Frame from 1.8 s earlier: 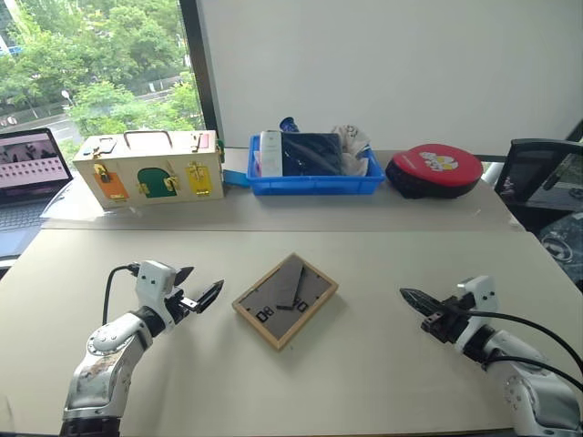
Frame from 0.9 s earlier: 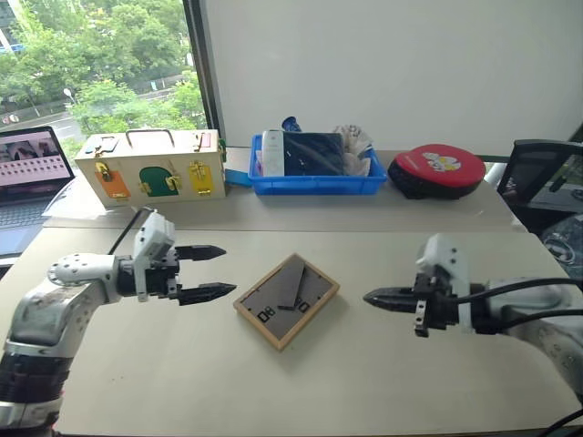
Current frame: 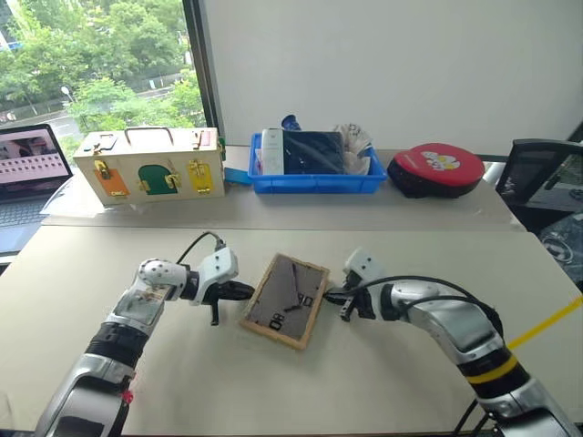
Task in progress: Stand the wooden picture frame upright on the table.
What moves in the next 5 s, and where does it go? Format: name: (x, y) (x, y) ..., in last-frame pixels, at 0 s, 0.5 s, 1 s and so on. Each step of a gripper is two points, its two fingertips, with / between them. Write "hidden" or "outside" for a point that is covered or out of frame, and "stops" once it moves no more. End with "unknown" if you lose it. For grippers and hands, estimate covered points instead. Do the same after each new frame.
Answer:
wooden picture frame: (285, 300) (296, 305) (301, 308) (296, 308) stops
left gripper: (253, 290)/(253, 293) (245, 291)/(246, 294) (252, 290)/(253, 293) (255, 286)/(256, 289) (229, 280)/(234, 286) (218, 290)/(227, 304) (208, 300)/(220, 321) (216, 288)/(227, 314) (245, 300)/(250, 304) (251, 299)/(254, 297) (267, 310)/(273, 307)
right gripper: (325, 293)/(324, 296) (345, 306)/(344, 308) (349, 320)/(347, 323) (347, 315)/(345, 318) (350, 287)/(347, 293) (323, 286)/(317, 300) (297, 285)/(287, 307) (338, 263)/(329, 287) (353, 284)/(349, 291) (359, 302)/(356, 306) (350, 317)/(348, 320)

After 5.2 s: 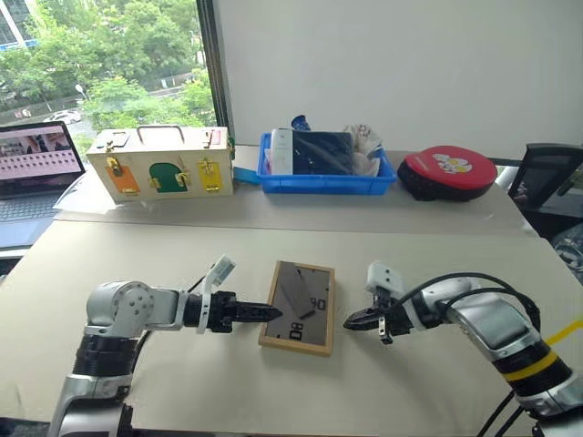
wooden picture frame: (293, 308) (299, 302) (300, 297) (289, 268) (294, 270) (303, 262) (296, 252) (302, 250) (302, 241) stops
left gripper: (275, 316)/(282, 313) (291, 321)/(302, 319) (285, 315)/(291, 311) (274, 286)/(279, 282) (281, 290)/(286, 285) (289, 281)/(294, 276) (282, 271)/(288, 266) (279, 264)/(285, 258) (250, 247)/(259, 234) (249, 248)/(256, 239) (247, 250)/(252, 244)
right gripper: (345, 322)/(343, 326) (333, 316)/(332, 320) (334, 316)/(333, 320) (334, 258)/(332, 263) (302, 252)/(291, 269) (326, 245)/(312, 278) (360, 227)/(346, 260) (334, 220)/(329, 251) (327, 225)/(330, 246) (321, 239)/(321, 254) (315, 253)/(312, 261)

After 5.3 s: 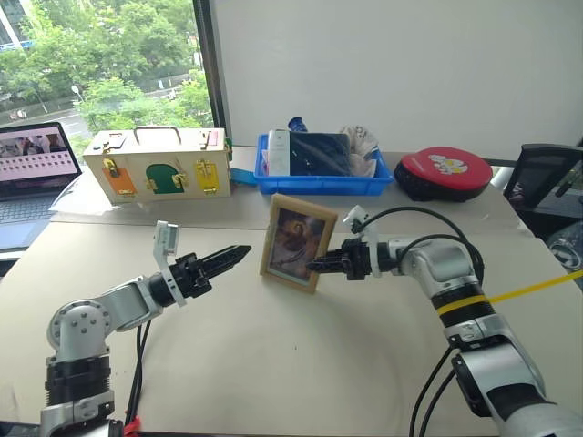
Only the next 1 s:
left gripper: (247, 250)/(251, 247) (230, 259)/(243, 261) (207, 268)/(233, 278)
right gripper: (312, 261)/(307, 266) (336, 267)/(325, 281) (369, 273)/(349, 299)

